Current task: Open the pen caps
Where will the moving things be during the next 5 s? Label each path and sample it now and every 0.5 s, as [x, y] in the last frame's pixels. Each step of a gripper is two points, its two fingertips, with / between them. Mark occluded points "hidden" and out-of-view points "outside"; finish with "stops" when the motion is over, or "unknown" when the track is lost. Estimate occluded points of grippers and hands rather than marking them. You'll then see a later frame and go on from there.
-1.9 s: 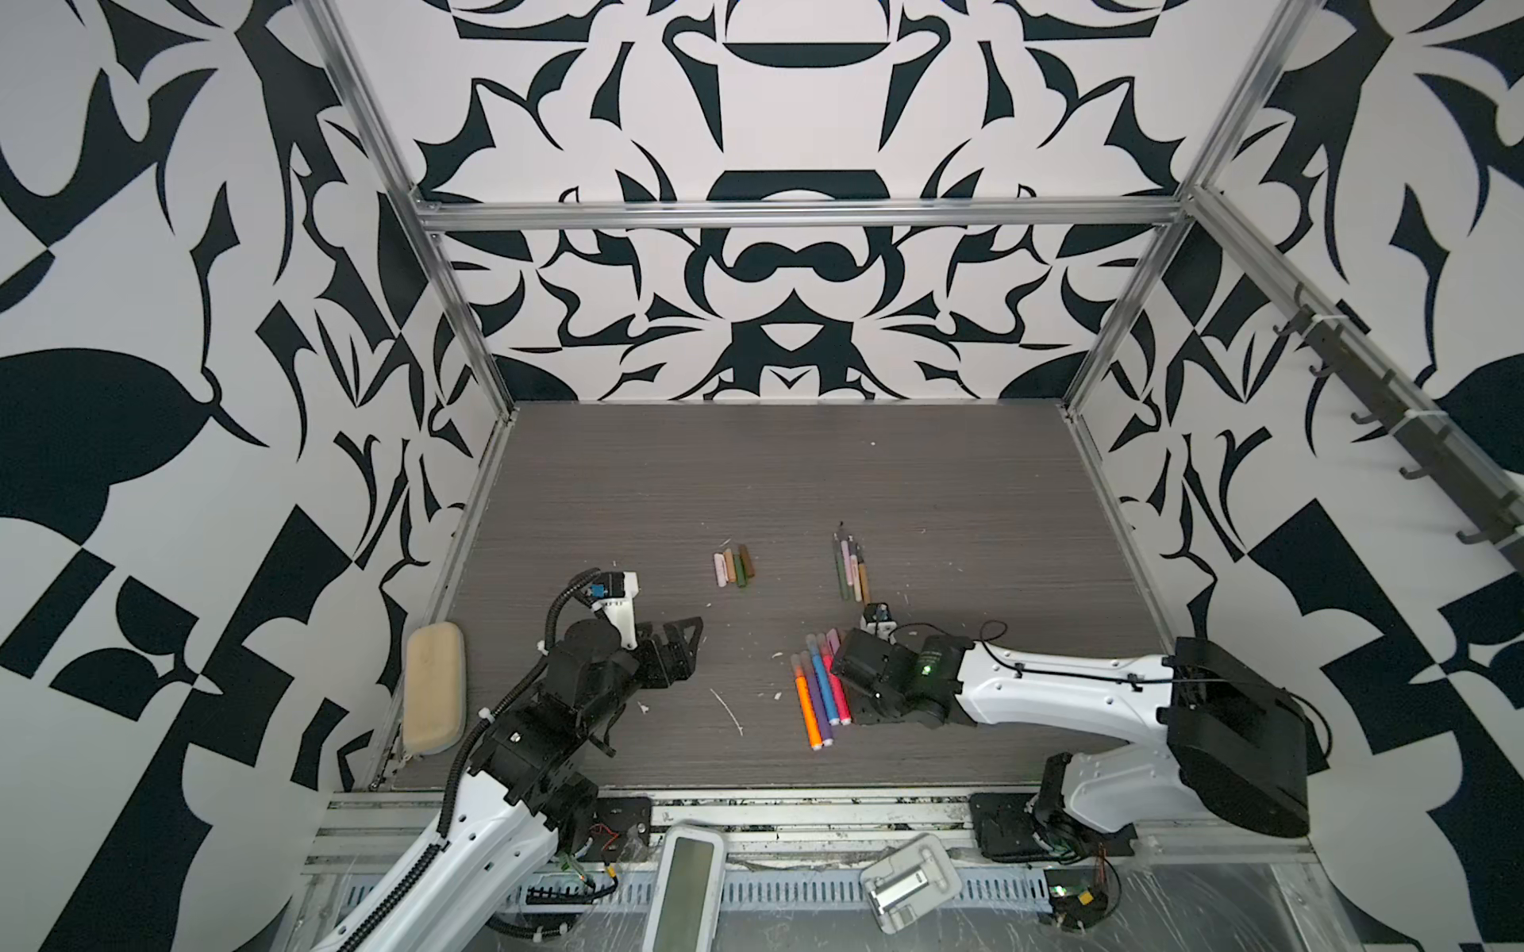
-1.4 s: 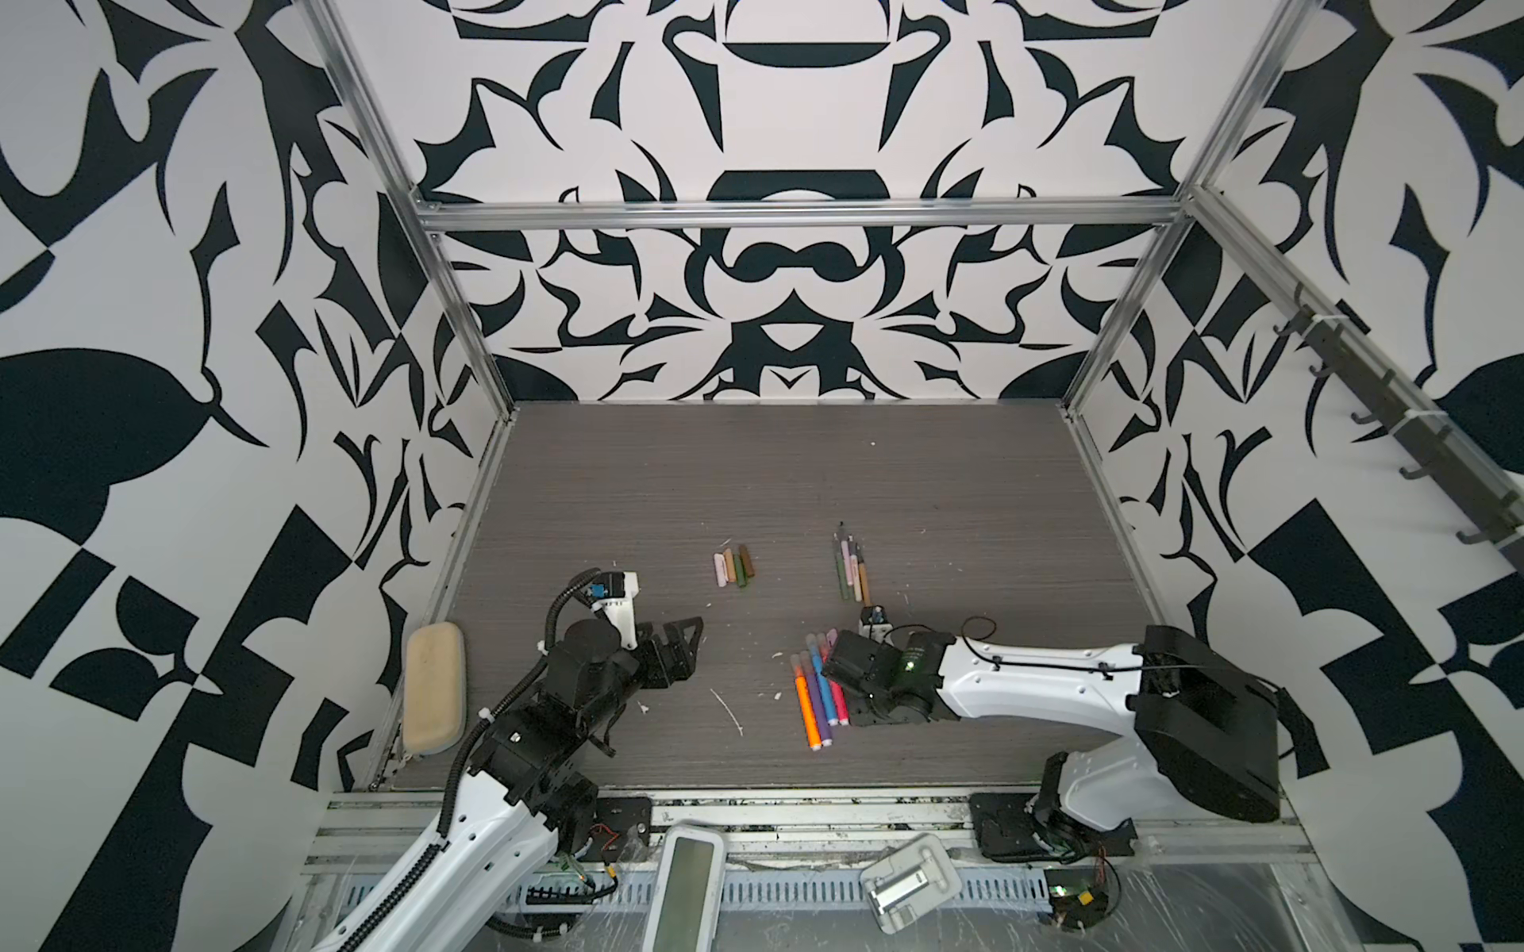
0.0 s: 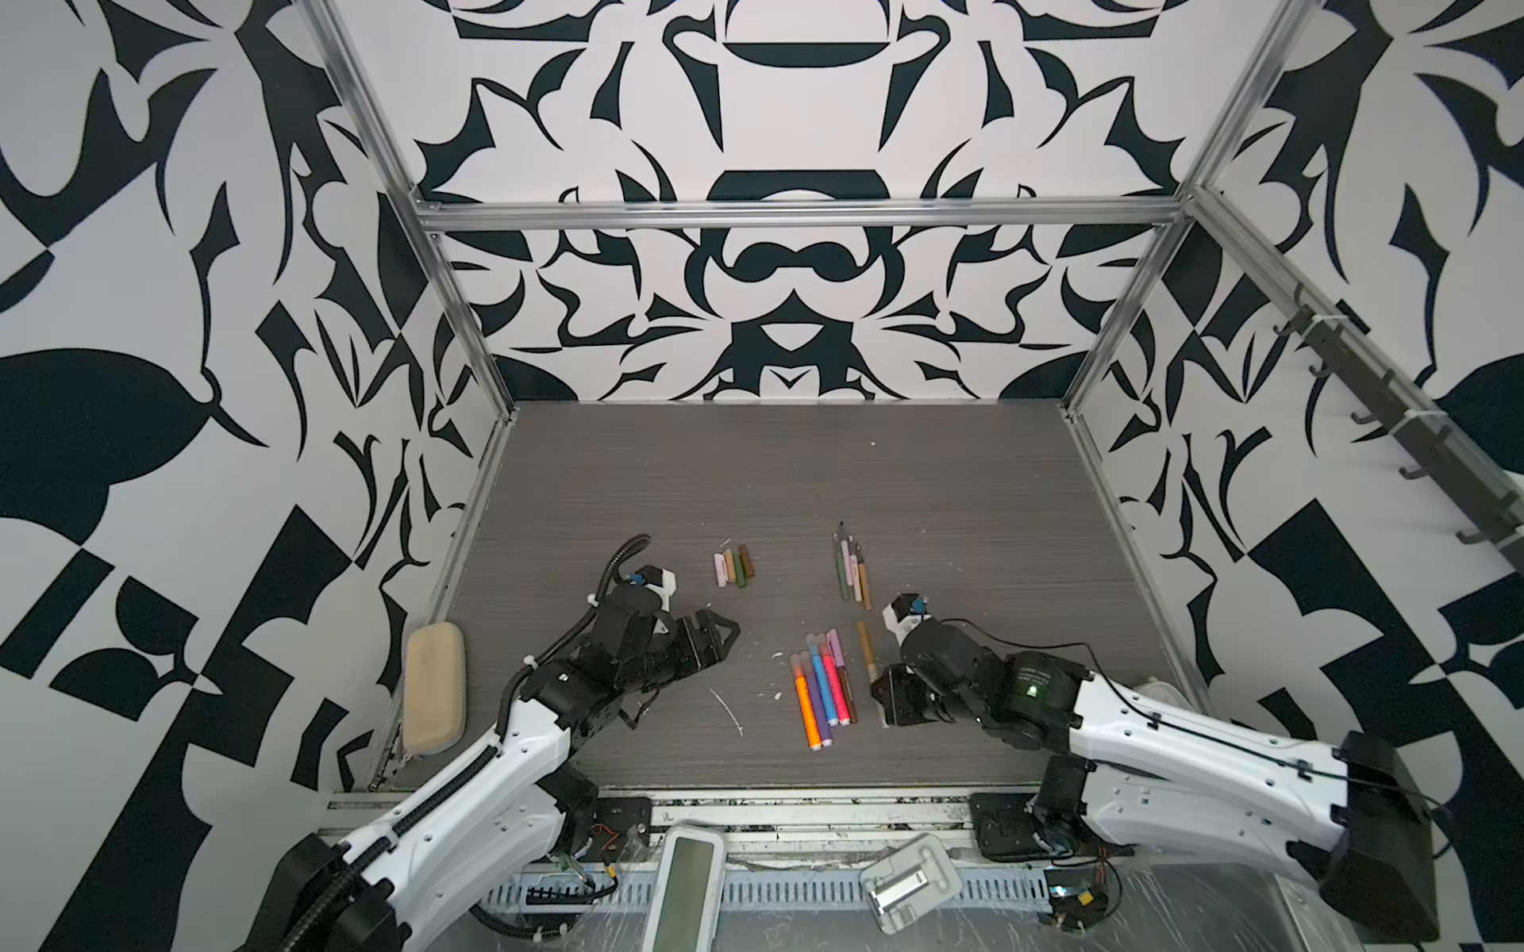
tan pen: [869, 669] [781, 635] [760, 625] [748, 621] [744, 623] [738, 622] [736, 628] [743, 628] [745, 626] [771, 669] [875, 629]
tan pen cap: [862, 635] [771, 612] [750, 601] [741, 597] [736, 599] [729, 598] [729, 604] [734, 605] [736, 602] [693, 552] [671, 534]
robot's left gripper: [700, 647]/[739, 628] [732, 606]/[767, 585] [718, 587]/[749, 570] [747, 582]/[750, 580] [733, 581]/[738, 578] [726, 581]/[731, 577] [725, 593]/[730, 590] [735, 591]/[740, 587] [734, 588]/[739, 585] [695, 543]/[700, 539] [665, 522]/[670, 518]
robot's right gripper: [872, 691]/[876, 691] [782, 644]/[786, 643] [751, 628]/[755, 628] [743, 625]/[753, 625] [754, 611]/[773, 612] [764, 621]/[784, 623] [749, 612]/[769, 612] [733, 638]/[751, 637] [740, 641]/[742, 641] [770, 676]/[773, 675] [856, 648]/[859, 648]

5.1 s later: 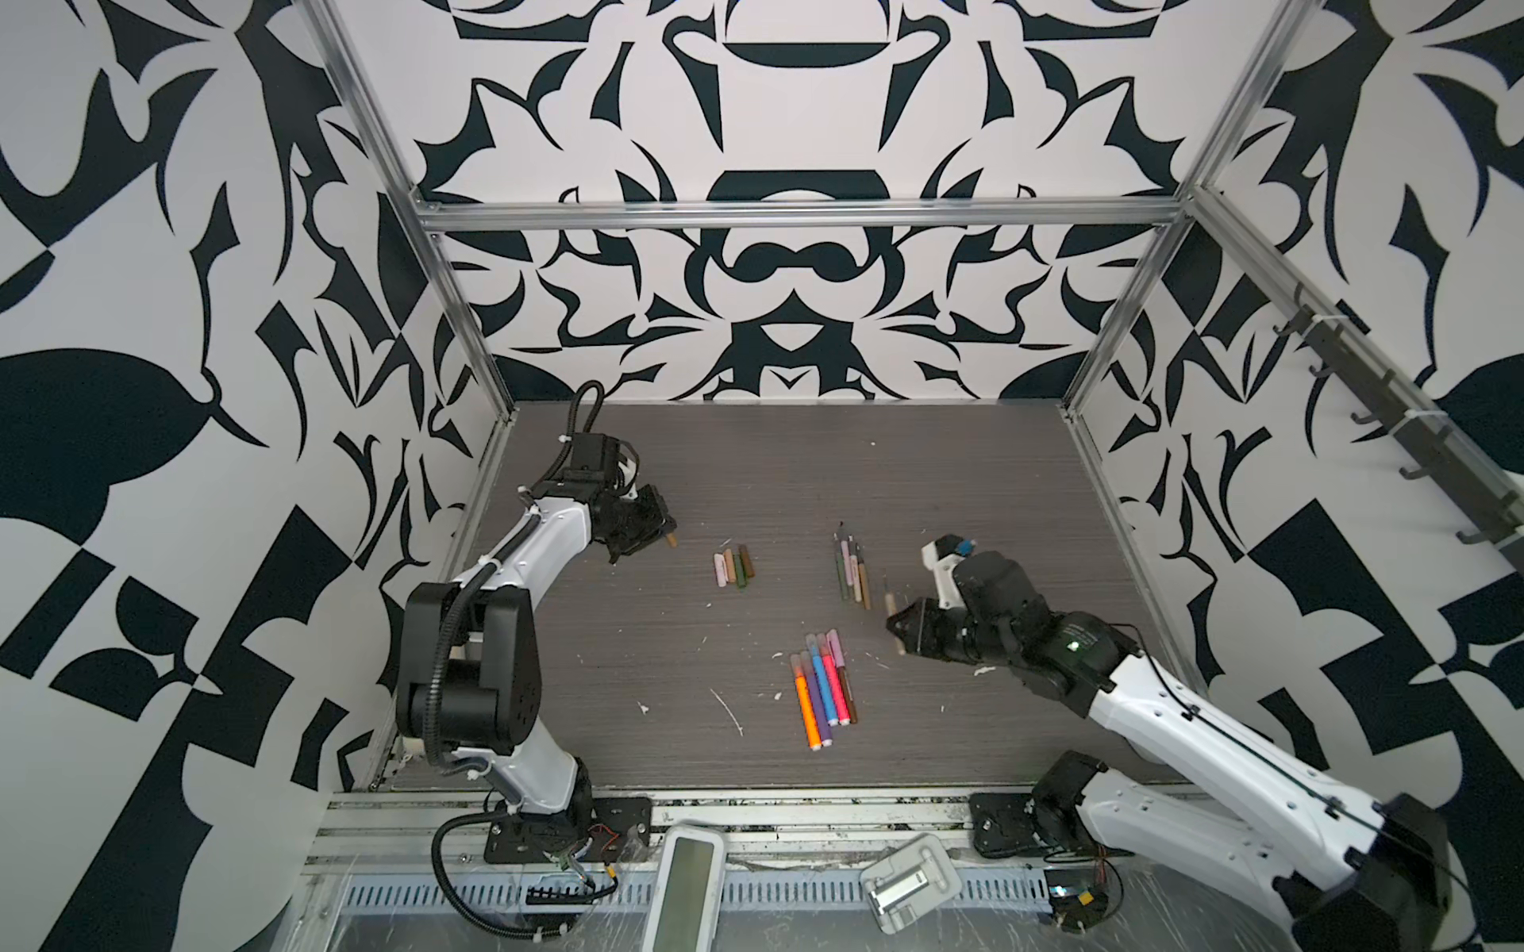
tan pen: [895, 621] [900, 600] [881, 581] [874, 573] stops
tan pen cap: [667, 531] [686, 571] [681, 575] [681, 576] [684, 578] [686, 573] [693, 572] [699, 571] stops
robot's left gripper: [669, 528]/[675, 525] [684, 565]/[689, 562] [678, 571]/[683, 568] [679, 570]/[684, 567] [680, 571]/[685, 568] [682, 568]/[687, 565] [688, 568]/[698, 561] [692, 568]/[710, 555] [701, 566]/[718, 553] stops
robot's right gripper: [889, 624]/[892, 625] [895, 608]/[898, 609] [871, 580]/[874, 581] [869, 574]/[873, 575] [855, 560]/[879, 571] stops

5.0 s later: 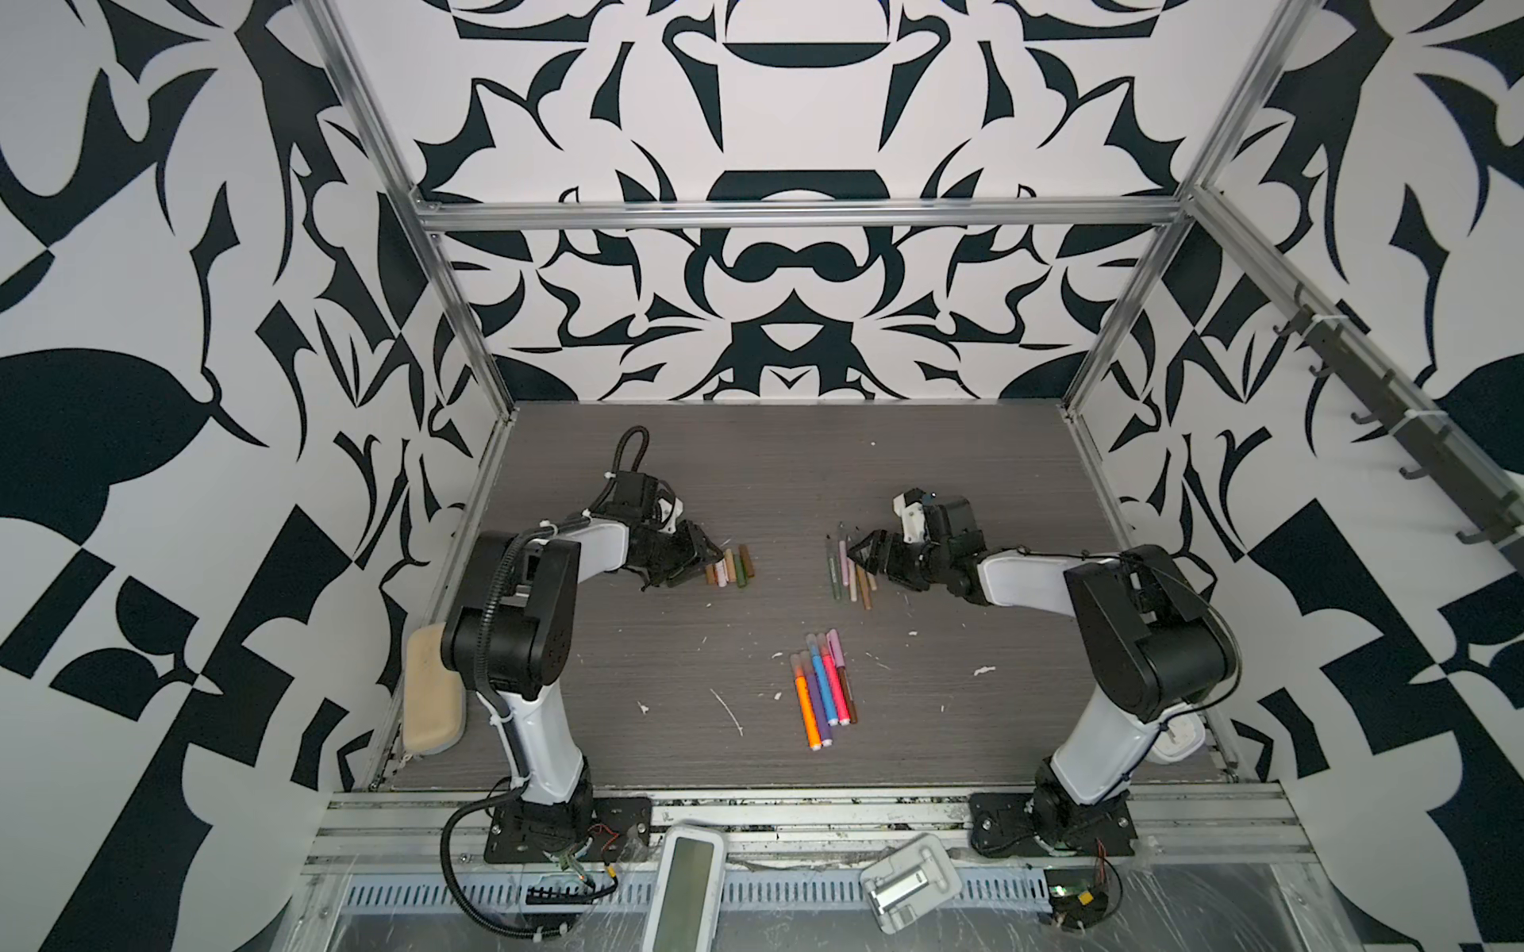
robot's right gripper: [850, 555]/[877, 567] [840, 564]/[874, 573] [817, 568]/[870, 561] [827, 573]/[877, 562] [838, 569]/[888, 561] [841, 569]/[885, 566] [843, 569]/[882, 569] [843, 568]/[881, 569] [840, 569]/[888, 569] [842, 566]/[894, 562] [868, 703]/[897, 697]

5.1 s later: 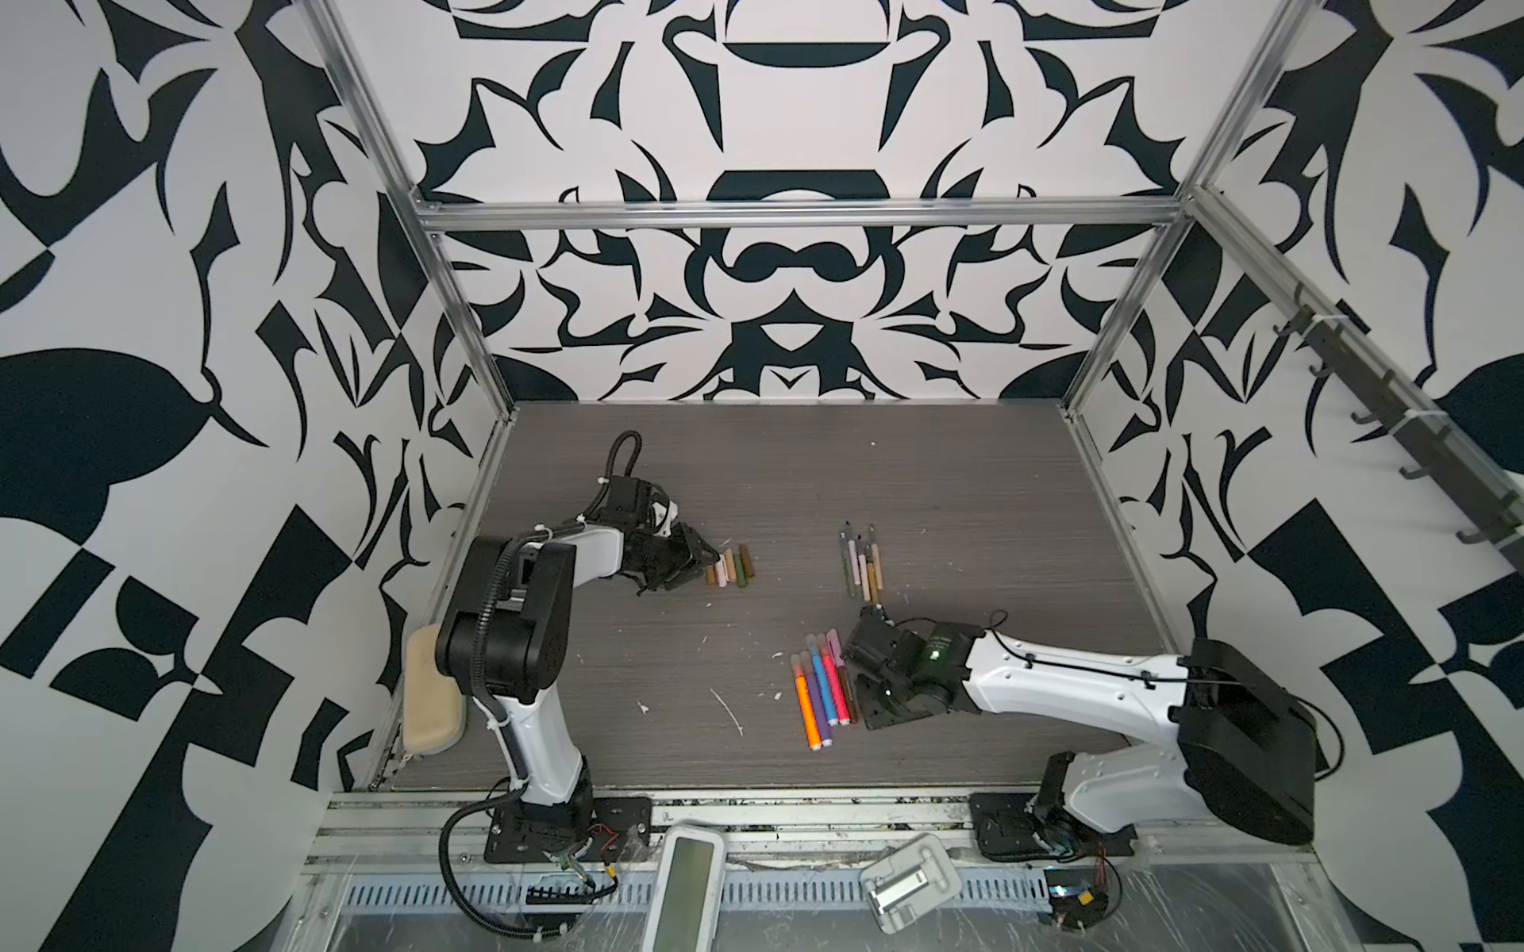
brown pen: [845, 674] hidden hidden hidden [821, 640] [819, 635] [814, 635] [810, 635] [811, 635] [829, 650] [872, 685]
pink pen cap: [836, 647] hidden hidden hidden [810, 613] [811, 610] [806, 612] [803, 611] [803, 608] [775, 588] [703, 542]
robot's left gripper: [702, 570]/[719, 557] [694, 571]/[709, 558] [692, 572]/[708, 559] [733, 602]/[755, 589] [774, 613]/[798, 600] [784, 617]/[808, 604] [791, 616]/[815, 603] [805, 611]/[811, 608] [805, 608]/[810, 605] [755, 551]/[759, 548] [697, 541]/[703, 538]
robot's right gripper: [863, 707]/[891, 701] [843, 701]/[865, 696] [849, 702]/[865, 698] [866, 671]/[870, 670] [824, 667]/[828, 667] [824, 666]/[828, 666] [813, 664]/[817, 664] [800, 660]/[817, 660] [793, 655]/[816, 657] [792, 696]/[795, 695] [856, 686]/[860, 686]

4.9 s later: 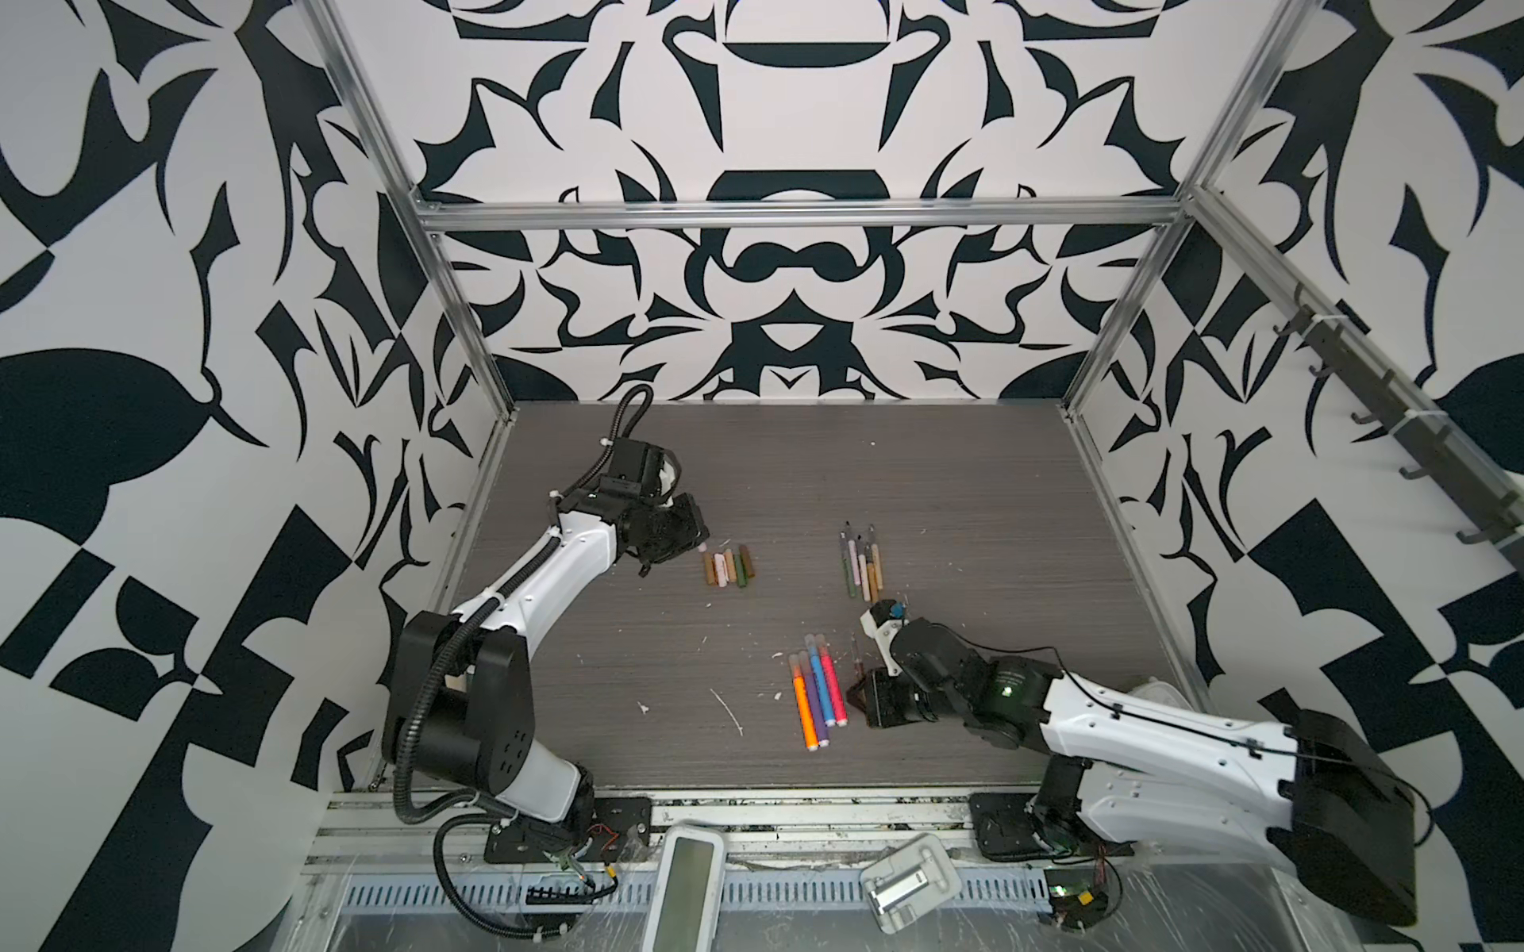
brown pen: [867, 688] [904, 666] [914, 666] [914, 666] [914, 666] [908, 617] [901, 577] [892, 572] stops
pink pen cap: [705, 538] [693, 568] stops
robot's left gripper: [700, 536]/[706, 533] [691, 576]/[697, 574] [687, 569]/[694, 566] [691, 572]/[703, 564] [692, 572]/[705, 564] [673, 573]/[688, 564] [676, 579]/[689, 569] [673, 581]/[685, 570] [675, 583]/[687, 572] [675, 583]/[687, 572] [663, 578]/[677, 568]
robot's right gripper: [849, 697]/[853, 696] [896, 676]/[900, 676] [901, 679]/[905, 680] [899, 679]/[903, 679] [898, 678]/[903, 679] [916, 631]/[920, 632] [891, 580]/[895, 581] [883, 575]/[894, 579] [871, 568]/[896, 576] [872, 567]/[899, 575] [876, 642]/[897, 643]

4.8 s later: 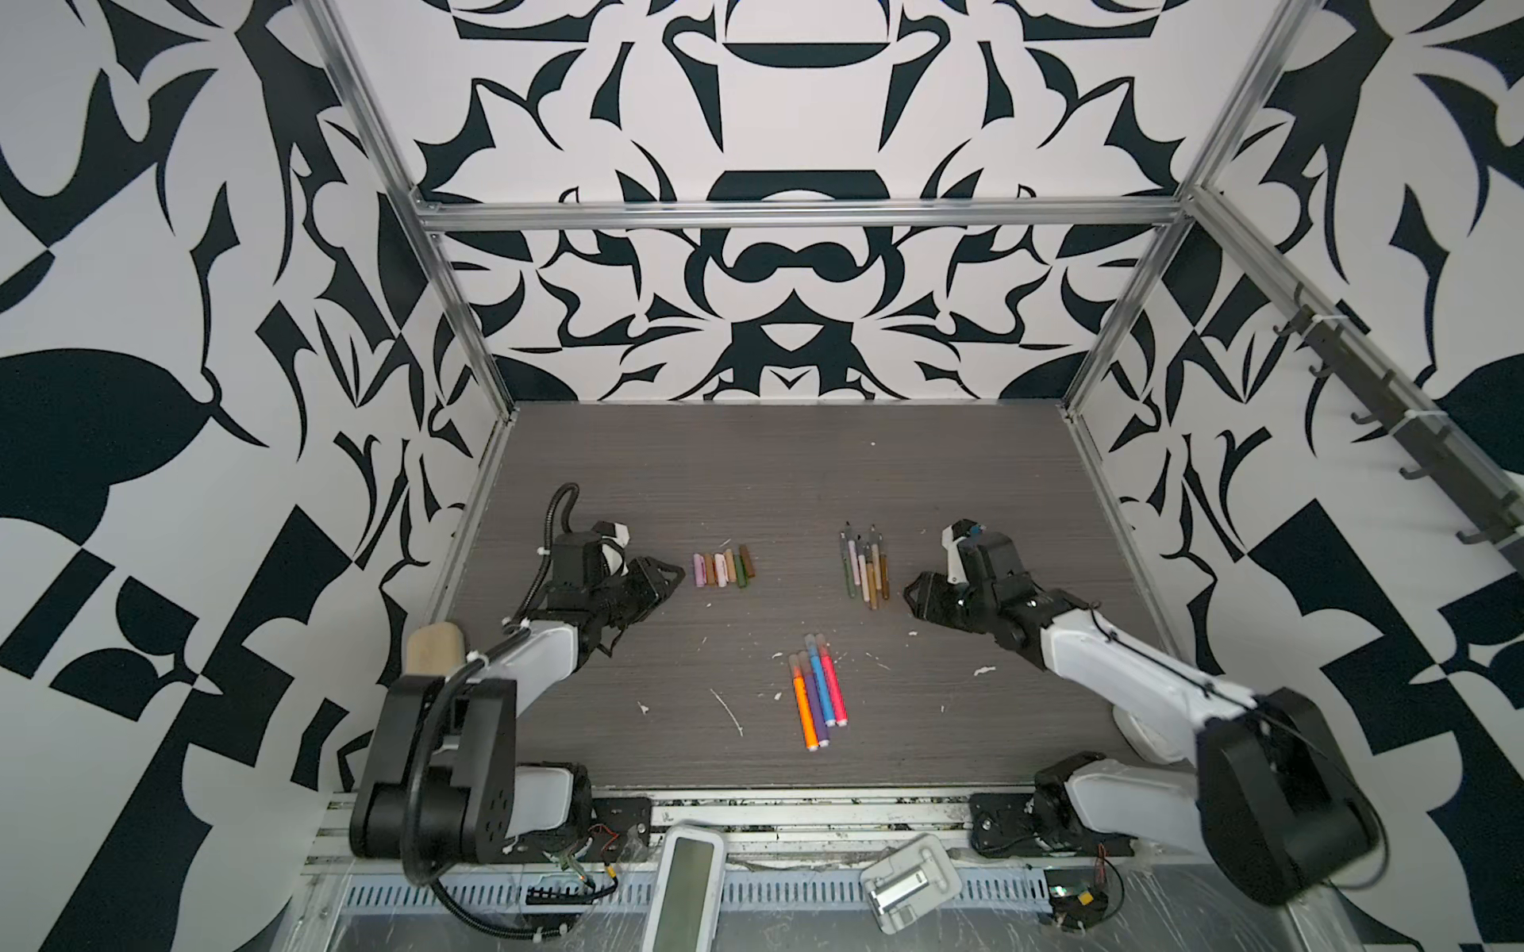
pink-red marker: [833, 681] [831, 681] [826, 681] [827, 681] [830, 681] [838, 681] [843, 681] [850, 681] [871, 672] [838, 674] [807, 669]
robot's left gripper: [671, 581]/[682, 571] [675, 585]/[696, 579] [647, 606]/[691, 587] [624, 562]/[683, 547] [647, 545]/[707, 537] [670, 523]/[722, 517] [672, 544]/[720, 533] [677, 563]/[729, 543] [724, 588]/[758, 562] [764, 606]/[800, 584] [774, 611]/[797, 598]
robot's right gripper: [903, 594]/[927, 600] [857, 721]/[880, 716] [845, 711]/[864, 708] [830, 700]/[849, 696] [826, 688]/[843, 685] [836, 689]/[849, 688] [839, 690]/[855, 689] [847, 691]/[854, 691] [870, 680]/[876, 680] [830, 686]/[835, 685] [801, 675]/[806, 673]

